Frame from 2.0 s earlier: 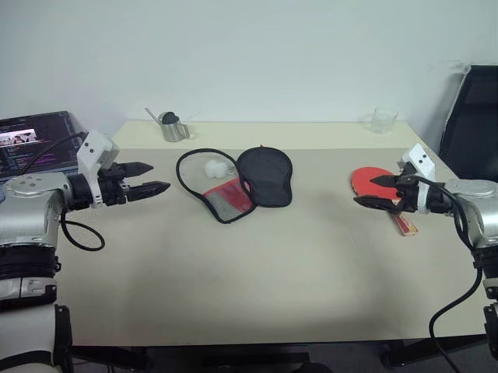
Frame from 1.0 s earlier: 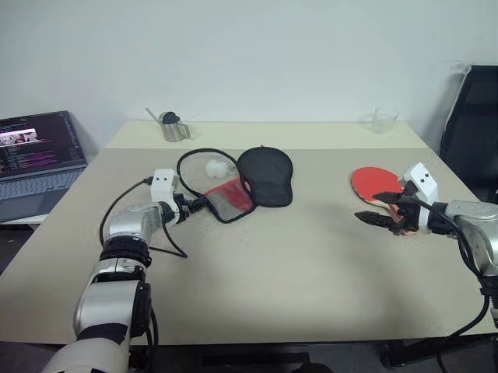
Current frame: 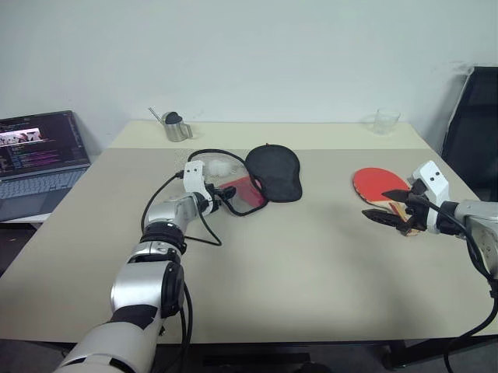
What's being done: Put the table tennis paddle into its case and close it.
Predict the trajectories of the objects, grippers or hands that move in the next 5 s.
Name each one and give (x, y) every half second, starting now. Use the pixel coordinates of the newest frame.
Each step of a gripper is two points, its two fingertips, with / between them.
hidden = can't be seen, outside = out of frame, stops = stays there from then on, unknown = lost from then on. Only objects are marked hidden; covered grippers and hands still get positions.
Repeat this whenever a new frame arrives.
red and black paddle case: (246, 178) (255, 175) (257, 185) (257, 193) (260, 199) (262, 199) (263, 192) (261, 194) (261, 194) (256, 194) (253, 194)
red table tennis paddle: (383, 194) (382, 193) (381, 193) (381, 193) (381, 193) (381, 193) (381, 193) (381, 193) (381, 193) (376, 192) (372, 190)
left gripper: (236, 190)/(226, 189) (240, 199)/(234, 195) (235, 208)/(232, 205) (232, 214)/(228, 210) (236, 220)/(233, 217) (233, 220)/(230, 216) (230, 210)/(225, 203) (220, 215)/(209, 198) (212, 216)/(205, 191) (222, 217)/(215, 193) (229, 217)/(222, 194)
right gripper: (362, 211)/(381, 194) (362, 211)/(382, 193) (363, 211)/(383, 194) (364, 214)/(385, 197) (366, 216)/(387, 199) (366, 218)/(387, 200) (367, 216)/(389, 200) (373, 210)/(399, 199) (386, 206)/(409, 205) (383, 210)/(399, 207) (375, 206)/(388, 202)

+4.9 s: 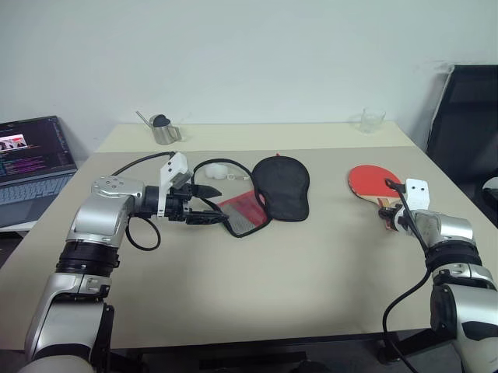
red table tennis paddle: (376, 190) (357, 188) (353, 189) (355, 190) (354, 190) (354, 190) (343, 180) (328, 167) (301, 165) (288, 169) (286, 176)
left gripper: (229, 217)/(222, 194) (230, 216)/(222, 194) (231, 217)/(223, 194) (231, 218)/(223, 195) (230, 220)/(222, 198) (229, 223)/(221, 200) (230, 224)/(221, 201) (230, 225)/(222, 202) (230, 228)/(222, 204) (226, 232)/(217, 208) (227, 232)/(216, 209)
right gripper: (379, 211)/(391, 207) (361, 185)/(377, 182) (357, 186)/(373, 182) (354, 196)/(370, 191) (348, 199)/(367, 195) (343, 202)/(363, 200) (337, 194)/(351, 192) (323, 182)/(336, 181) (307, 182)/(316, 180) (291, 188)/(301, 186) (287, 195)/(298, 193)

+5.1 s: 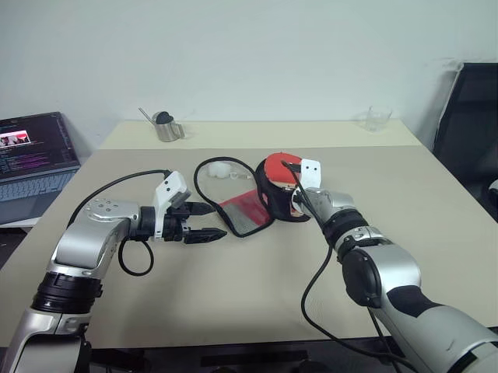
red and black paddle case: (255, 193) (255, 193) (261, 193) (260, 192) (261, 191) (262, 190) (265, 188) (265, 186) (273, 181) (290, 187) (291, 187)
left gripper: (227, 232)/(216, 209) (227, 233)/(217, 209) (219, 212)/(204, 195) (230, 211)/(213, 201) (230, 208)/(213, 198) (251, 210)/(232, 199) (258, 209)/(238, 197) (266, 211)/(244, 198) (277, 204)/(254, 189) (313, 200)/(294, 185) (283, 211)/(269, 192)
right gripper: (286, 197)/(298, 194) (280, 196)/(300, 194) (294, 175)/(317, 170) (323, 186)/(349, 177) (325, 191)/(351, 182) (327, 189)/(353, 180) (333, 191)/(360, 183) (367, 181)/(398, 172) (370, 177)/(400, 166) (376, 176)/(406, 165) (348, 186)/(367, 181)

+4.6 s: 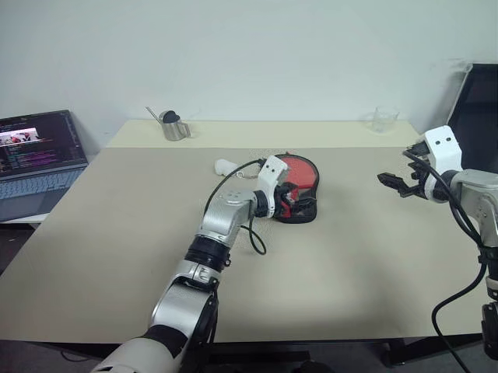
red and black paddle case: (290, 187) (291, 187) (291, 186) (288, 186) (283, 187) (288, 192) (293, 197) (294, 198) (291, 195) stops
red table tennis paddle: (291, 182) (292, 182) (293, 183) (289, 183) (285, 183) (289, 187) (293, 190) (294, 192) (291, 191) stops
white zipper charm: (226, 167) (227, 167) (228, 167) (225, 168) (224, 169) (230, 169) stops
left gripper: (316, 200)/(298, 186) (275, 213)/(262, 194) (242, 224)/(233, 200) (240, 222)/(229, 199) (240, 221)/(228, 198) (241, 220)/(230, 197) (243, 219)/(232, 197) (245, 218)/(234, 195) (247, 218)/(235, 196) (250, 221)/(239, 198) (250, 222)/(239, 199)
right gripper: (377, 176)/(407, 164) (340, 188)/(357, 185) (308, 199)/(315, 203) (298, 202)/(305, 207) (296, 205)/(300, 209) (302, 214)/(306, 218) (308, 223)/(312, 226) (309, 224)/(313, 227) (309, 218)/(313, 221) (310, 214)/(314, 218) (299, 216)/(306, 221)

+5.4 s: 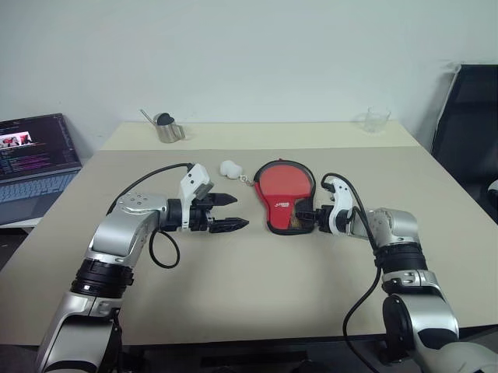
red and black paddle case: (286, 195) (286, 195) (292, 209) (300, 225) (308, 252) (310, 267) (308, 274) (305, 276) (303, 278) stops
red table tennis paddle: (286, 191) (286, 191) (292, 203) (300, 218) (307, 242) (309, 256) (307, 264) (305, 266) (303, 268) stops
white zipper charm: (231, 169) (231, 169) (241, 174) (254, 180) (263, 197) (266, 206) (266, 210) stops
left gripper: (249, 222)/(237, 200) (249, 223)/(238, 200) (251, 223)/(240, 201) (252, 224)/(242, 201) (253, 223)/(244, 200) (253, 226)/(244, 203) (253, 227)/(244, 203) (253, 226)/(244, 203) (254, 225)/(244, 203) (253, 204)/(239, 186) (259, 199)/(243, 182)
right gripper: (296, 214)/(302, 219) (300, 213)/(304, 218) (308, 230)/(312, 234) (317, 251)/(321, 256) (329, 283)/(332, 287) (331, 300)/(335, 304) (328, 309)/(332, 315) (324, 311)/(329, 320) (321, 312)/(326, 325) (338, 257)/(353, 247) (300, 214)/(322, 200)

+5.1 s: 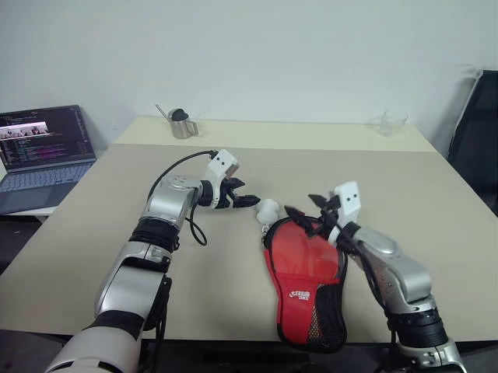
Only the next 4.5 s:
white zipper charm: (268, 211) (265, 212) (263, 212) (263, 211) (271, 204) (282, 200) (291, 202) (299, 206) (302, 211) (305, 216)
white round device with black dots: hidden hidden hidden hidden hidden hidden hidden (10, 199) (24, 221) (38, 243)
left gripper: (261, 200)/(245, 183) (270, 206)/(254, 191) (273, 217)/(261, 202) (270, 216)/(263, 205) (277, 207)/(271, 201) (287, 203)/(281, 198) (294, 206)/(288, 201) (300, 211)/(295, 206) (303, 215)/(298, 210) (305, 219)/(301, 214)
right gripper: (285, 207)/(308, 195) (273, 235)/(294, 221) (269, 240)/(290, 226) (268, 241)/(289, 226) (266, 242)/(288, 227) (264, 244)/(285, 229) (265, 249)/(284, 231) (267, 253)/(284, 235) (269, 258)/(286, 239) (271, 263)/(288, 242)

